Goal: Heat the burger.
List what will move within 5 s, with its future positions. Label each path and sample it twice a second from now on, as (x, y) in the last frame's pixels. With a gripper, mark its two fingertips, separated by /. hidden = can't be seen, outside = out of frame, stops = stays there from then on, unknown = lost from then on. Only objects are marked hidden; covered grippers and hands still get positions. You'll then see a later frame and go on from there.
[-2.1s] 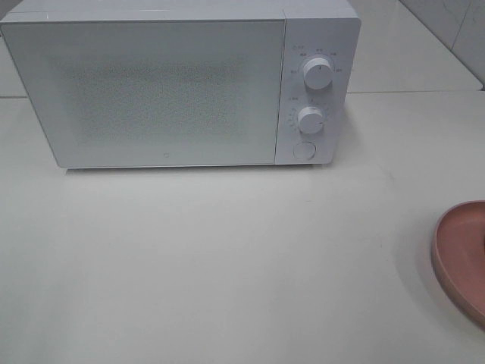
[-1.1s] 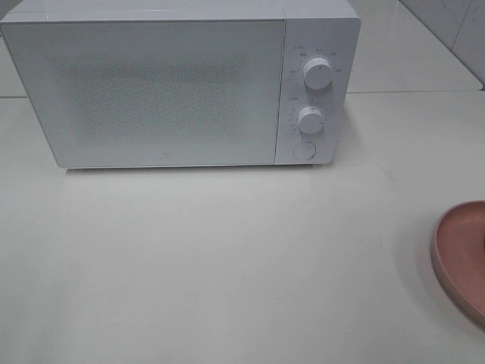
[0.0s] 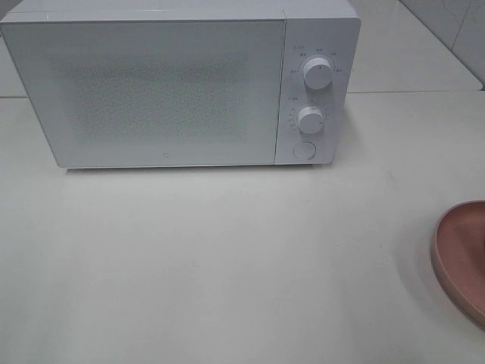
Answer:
black robot gripper: outside outside outside (411, 116)/(439, 120) (364, 131)/(385, 136) (318, 146)/(331, 152) (325, 152)/(334, 160) (332, 158)/(338, 168) (335, 171)/(339, 183) (330, 179)/(333, 190) (321, 164)/(324, 174)

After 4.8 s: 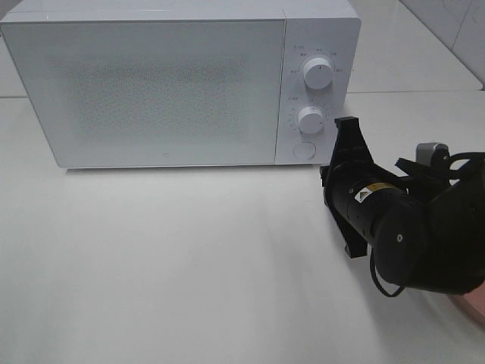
white microwave door: (155, 93) (155, 93) (155, 93) (155, 93) (155, 93) (155, 93) (150, 99) (129, 129) (95, 162) (69, 178) (64, 180)
black robot gripper: (324, 170)/(327, 180) (317, 155)/(319, 165) (312, 153)/(314, 162) (308, 150)/(310, 158) (303, 147)/(305, 155) (302, 146)/(304, 154) (301, 145)/(303, 153) (299, 146)/(302, 153) (299, 146)/(301, 153) (302, 141)/(304, 150) (304, 148)/(308, 157)

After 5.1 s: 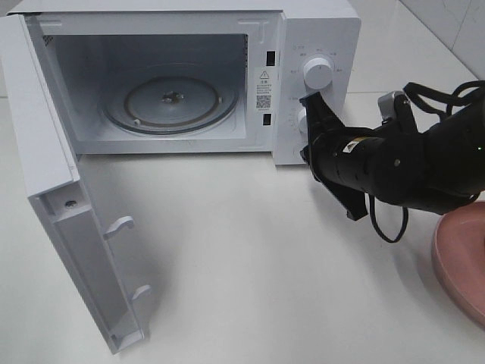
black robot gripper: (304, 150)/(308, 158) (298, 183)/(306, 189) (309, 228)/(323, 229) (339, 262)/(365, 258) (387, 284)/(420, 282) (406, 281)/(438, 277) (417, 272)/(447, 265) (424, 269)/(453, 260) (421, 290)/(449, 284) (416, 300)/(439, 293) (412, 305)/(436, 297)

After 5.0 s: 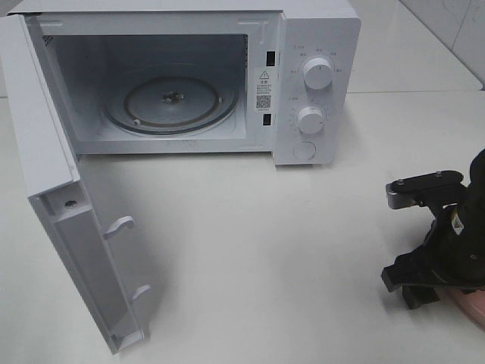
pink plate: (470, 262) (470, 262) (472, 262) (477, 259) (481, 257) hidden hidden hidden hidden (451, 221) (431, 209)
burger: hidden hidden hidden hidden hidden hidden hidden hidden hidden (460, 187) (434, 172)
black robot gripper: (412, 305)/(436, 297) (443, 292)/(462, 284) (444, 290)/(462, 283) (454, 290)/(470, 282) (464, 290)/(477, 281) (480, 283)/(483, 275) outside outside outside (467, 277)/(468, 265) (455, 263)/(456, 251)

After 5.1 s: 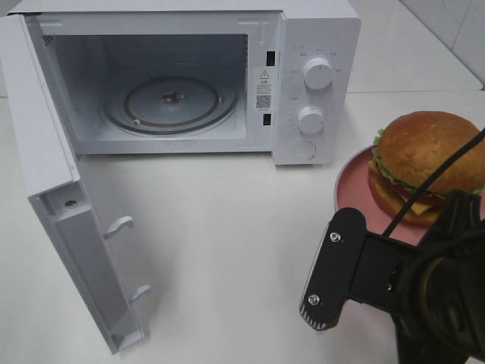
pink plate: (426, 206) (385, 200) (357, 196) (329, 193) (301, 189) (282, 191) (272, 188) (259, 174) (239, 154) (217, 143) (201, 134)
burger: (427, 168) (370, 162) (336, 161) (302, 159) (268, 158) (247, 163) (238, 162) (228, 148) (212, 127) (186, 118) (172, 111)
black robot gripper: (452, 259)/(453, 248) (409, 250)/(411, 239) (391, 243)/(392, 232) (373, 237)/(373, 225) (355, 230)/(355, 218) (348, 230)/(348, 218) (343, 227)/(343, 215) (329, 211)/(329, 200) (308, 186)/(308, 175) (274, 168)/(274, 158) (251, 157)/(251, 147)

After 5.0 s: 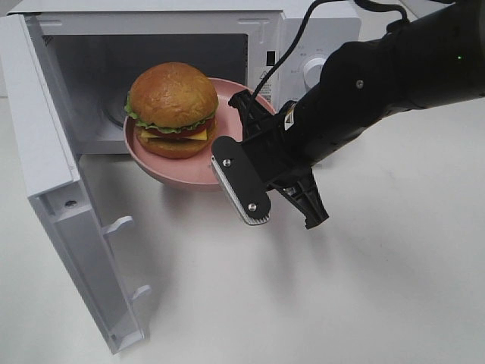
pink plate: (201, 134) (186, 126) (176, 118) (176, 111) (175, 105) (175, 101) stops
burger: (172, 111) (158, 101) (153, 94) (155, 87) (155, 80) stops
black robot gripper: (251, 157)/(251, 147) (228, 145)/(228, 135) (213, 134)/(213, 125) (205, 126)/(205, 117) (198, 121)/(198, 113) (195, 118)/(195, 110) (204, 132)/(203, 114) (221, 157)/(219, 123) (238, 182)/(235, 131) (267, 202)/(271, 147) (280, 201)/(294, 144)

